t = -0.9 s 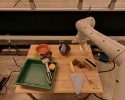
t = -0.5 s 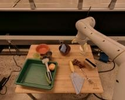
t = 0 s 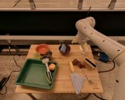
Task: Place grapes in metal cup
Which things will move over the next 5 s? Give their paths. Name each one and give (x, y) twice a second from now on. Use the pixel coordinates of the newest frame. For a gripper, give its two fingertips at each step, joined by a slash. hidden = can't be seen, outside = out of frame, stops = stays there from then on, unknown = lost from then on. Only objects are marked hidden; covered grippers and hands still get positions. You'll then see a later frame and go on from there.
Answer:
robot's right gripper: (83, 53)/(72, 46) (83, 53)/(72, 46) (83, 53)/(72, 46) (83, 53)/(72, 46) (82, 55)/(71, 48) (80, 63)/(70, 56) (79, 68)/(69, 61) (79, 69)/(70, 60) (79, 69)/(71, 60) (78, 68)/(71, 61) (76, 66)/(74, 63)

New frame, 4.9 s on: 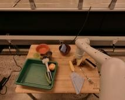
bunch of purple grapes: (79, 63) (80, 61) (73, 54) (68, 51) (63, 48) (58, 46) (53, 47) (47, 49) (45, 50) (46, 50) (48, 51)
robot's right gripper: (76, 66)/(73, 63) (75, 61)/(74, 60) (71, 55)/(71, 54) (67, 50)/(66, 49) (62, 47)/(61, 47) (57, 47)/(56, 46) (51, 47)/(50, 47) (46, 49)/(45, 48) (41, 52)/(39, 52) (45, 55)/(37, 51) (49, 51)/(43, 48)

